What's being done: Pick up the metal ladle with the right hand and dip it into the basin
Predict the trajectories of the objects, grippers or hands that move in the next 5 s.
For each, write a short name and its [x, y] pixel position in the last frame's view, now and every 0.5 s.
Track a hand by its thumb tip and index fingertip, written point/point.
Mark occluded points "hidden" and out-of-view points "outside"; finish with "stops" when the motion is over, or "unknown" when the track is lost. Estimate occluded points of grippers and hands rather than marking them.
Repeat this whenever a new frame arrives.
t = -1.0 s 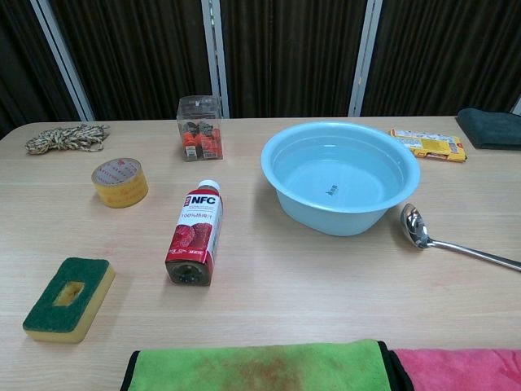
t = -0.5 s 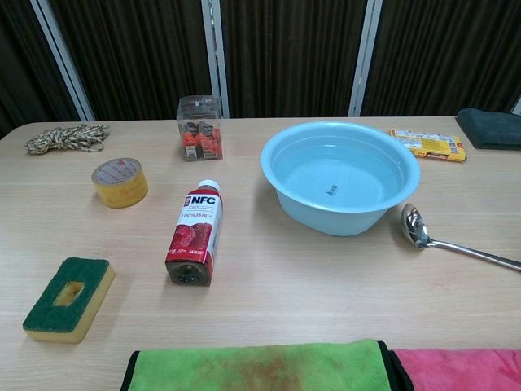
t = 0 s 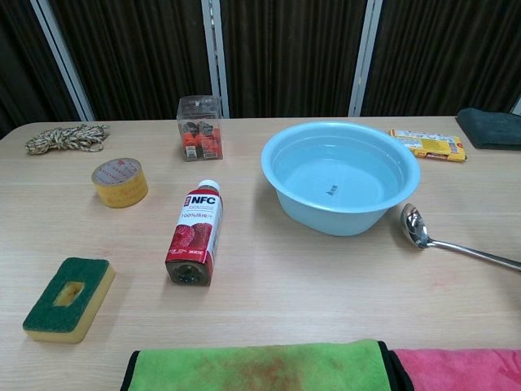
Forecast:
metal ladle: [461, 245] [461, 245] [461, 245] [461, 245] [461, 245] [461, 245] [461, 245] [461, 245] [461, 246] [469, 258] [479, 268]
right robot hand: outside [519, 269]/[505, 229] [500, 273]/[471, 241] [483, 269]/[459, 242] [486, 254]/[464, 227] [500, 255]/[480, 228] [512, 266]/[493, 239] [507, 274]/[490, 250] [501, 275]/[488, 257] [501, 269]/[496, 259] [512, 262]/[509, 254]

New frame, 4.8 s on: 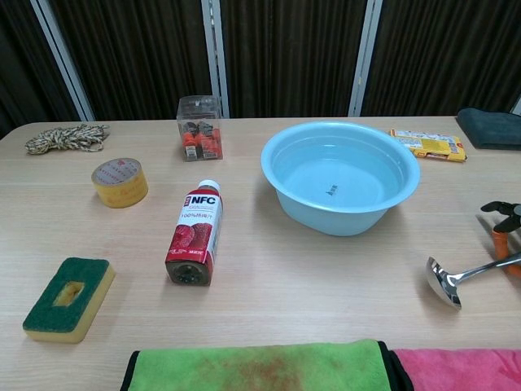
metal ladle: [479, 271] [480, 265] [491, 248] [496, 225] [481, 188] [441, 155] [396, 157] [373, 164] [366, 173] [371, 180] [367, 165]
right robot hand: [505, 268]/[502, 261] [519, 254]/[517, 247] outside outside outside [497, 123]/[490, 115] [437, 129]/[432, 123] [407, 143]/[402, 138] [398, 158]/[393, 152] [403, 164]/[398, 158] [404, 145]/[400, 139]

